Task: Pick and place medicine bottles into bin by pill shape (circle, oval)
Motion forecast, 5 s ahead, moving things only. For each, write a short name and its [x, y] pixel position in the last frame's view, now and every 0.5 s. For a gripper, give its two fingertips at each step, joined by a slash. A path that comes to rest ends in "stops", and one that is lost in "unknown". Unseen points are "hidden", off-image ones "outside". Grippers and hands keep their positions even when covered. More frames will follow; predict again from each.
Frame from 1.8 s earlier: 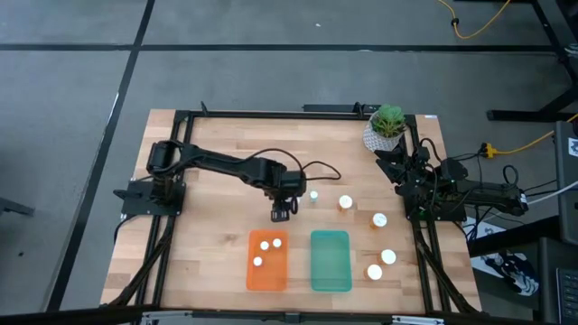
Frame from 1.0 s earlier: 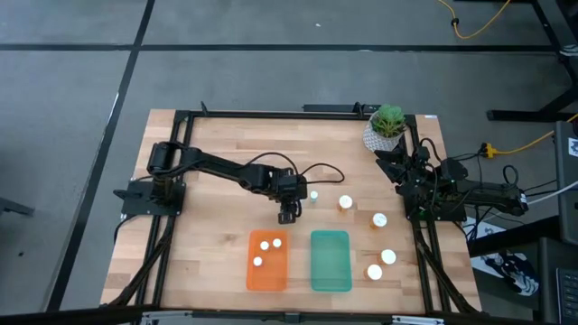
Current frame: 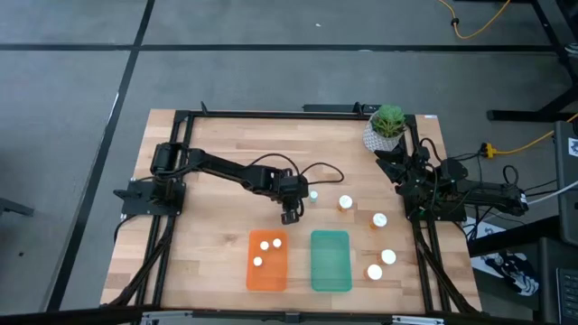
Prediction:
robot's left gripper: [299, 198]/[299, 203] [289, 218]/[290, 224] [270, 262]/[270, 269] [274, 259]/[273, 265] [280, 255]/[278, 261] [280, 254]/[278, 264] [283, 250]/[280, 262] [301, 205]/[299, 216] [304, 189]/[303, 198] [307, 194]/[306, 203] [316, 192]/[315, 202]

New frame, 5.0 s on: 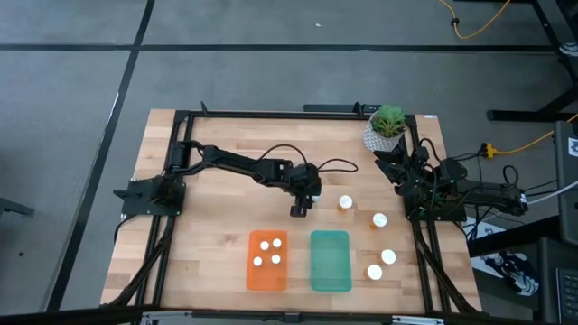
small white-capped bottle: [313, 197] [313, 197] [314, 194] [294, 220] hidden hidden hidden hidden hidden hidden hidden
robot's left gripper: [316, 192]/[315, 202] [318, 191]/[317, 201] [318, 193]/[318, 197] [303, 210]/[303, 216] [261, 266]/[261, 272] [265, 269]/[265, 275] [276, 273]/[275, 279] [279, 270]/[279, 276] [281, 269]/[280, 278] [283, 269]/[281, 281] [275, 254]/[272, 267]

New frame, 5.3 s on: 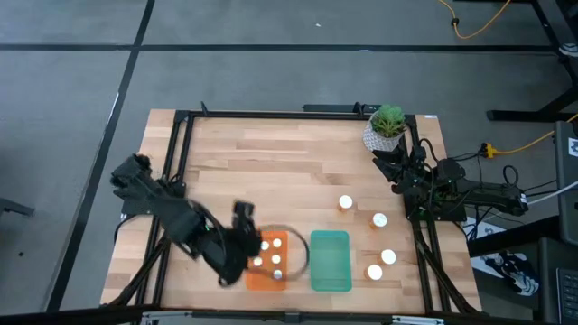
robot's left gripper: [261, 234]/[258, 248] [235, 185]/[236, 198] [229, 164]/[232, 175] [234, 169]/[235, 179] stops
robot's right gripper: [373, 159]/[373, 151] [373, 159]/[373, 151] [373, 159]/[373, 151] [373, 159]/[373, 151] [372, 159]/[372, 152] [388, 162]/[385, 153] [369, 172]/[374, 162] [358, 177]/[365, 168] [350, 180]/[360, 176] [354, 197]/[365, 194] [344, 205]/[357, 200]

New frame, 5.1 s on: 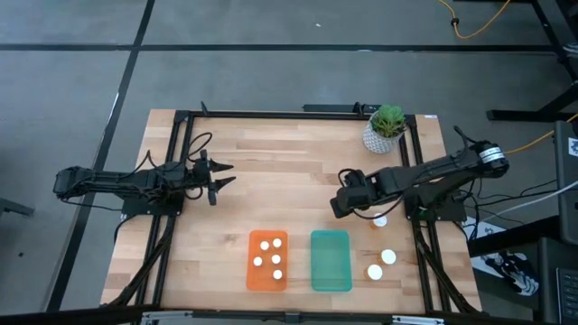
robot's right gripper: [343, 206]/[356, 202] [338, 208]/[351, 203] [336, 207]/[349, 203] [340, 205]/[356, 201] [339, 207]/[354, 203] [338, 206]/[352, 200] [336, 204]/[347, 200] [333, 215]/[343, 207] [337, 243]/[345, 233] [325, 247]/[334, 238] [318, 246]/[328, 238]

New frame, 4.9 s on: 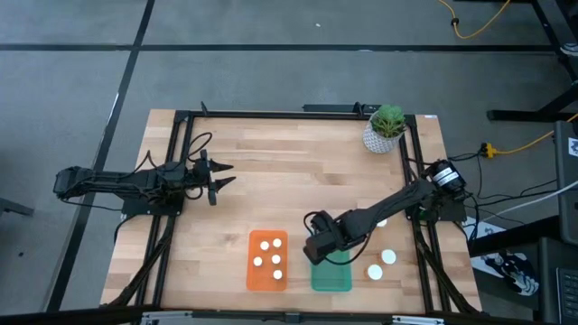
amber pill bottle with white cap: [378, 221] [378, 221] hidden hidden [378, 221] [378, 221] [378, 221] [378, 221] [370, 219] [354, 220] [334, 237]
robot's right gripper: [319, 246]/[329, 239] [316, 246]/[330, 237] [333, 228]/[348, 218] [356, 231]/[372, 223] [373, 227]/[388, 220] [377, 226]/[391, 219] [372, 224]/[385, 215] [371, 226]/[384, 218] [368, 222]/[379, 216] [352, 223]/[361, 215] [335, 244]/[345, 235]

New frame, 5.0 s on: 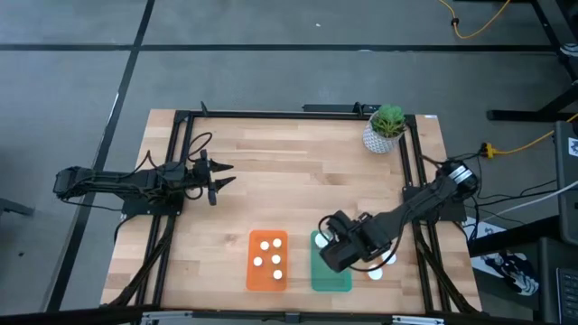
robot's right gripper: [335, 244]/[345, 235] [334, 251]/[345, 242] [329, 255]/[339, 247] [330, 253]/[342, 245] [330, 253]/[345, 244] [340, 241]/[357, 234] [357, 248]/[375, 243] [371, 255]/[390, 251] [379, 257]/[399, 252] [381, 259]/[399, 252] [380, 261]/[395, 253]

